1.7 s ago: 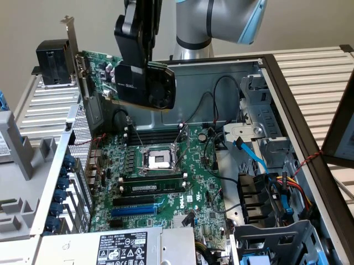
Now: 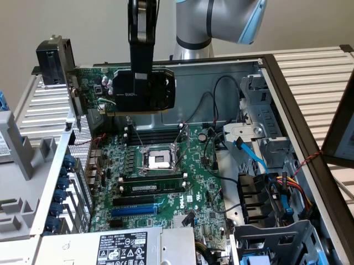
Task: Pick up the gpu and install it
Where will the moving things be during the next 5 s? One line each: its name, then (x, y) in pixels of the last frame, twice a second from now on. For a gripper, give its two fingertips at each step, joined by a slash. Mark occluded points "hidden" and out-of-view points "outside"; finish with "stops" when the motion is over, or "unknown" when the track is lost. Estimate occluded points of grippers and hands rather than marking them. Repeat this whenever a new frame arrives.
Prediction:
green graphics card with black cooler: (119, 89) (120, 93) (120, 97) (121, 100) (122, 104) (122, 109) (123, 115) (124, 121) (124, 126) (125, 131) (126, 136)
black two-finger gripper: (141, 96)/(141, 92) (142, 99)/(142, 95) (143, 103)/(143, 99) (143, 107)/(143, 103) (144, 111)/(144, 107) (145, 116)/(145, 112) (145, 122)/(145, 118) (146, 127)/(146, 123) (146, 133)/(146, 129) (147, 138)/(147, 134) (148, 142)/(148, 138)

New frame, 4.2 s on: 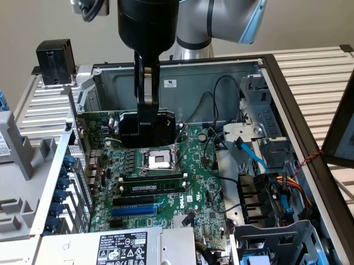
green graphics card with black cooler: (124, 129) (125, 133) (126, 138) (127, 142) (128, 147) (128, 152) (129, 157) (128, 162) (128, 165) stops
black two-finger gripper: (147, 135)/(147, 131) (147, 140)/(147, 136) (148, 144)/(148, 140) (149, 149)/(149, 145) (149, 154)/(149, 150) (150, 159)/(150, 155) (150, 164)/(150, 161) (149, 169)/(149, 165) (148, 172)/(148, 168) stops

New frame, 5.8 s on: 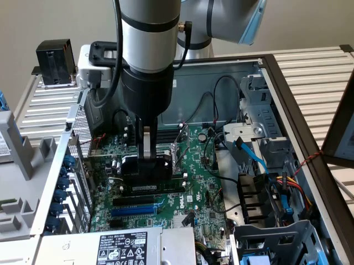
green graphics card with black cooler: (127, 169) (126, 175) (125, 179) (123, 182) (124, 184) (124, 186) stops
black two-finger gripper: (147, 175)/(147, 171) (146, 181)/(146, 177) (145, 185)/(145, 181) (143, 187)/(143, 183) (143, 189)/(143, 185) stops

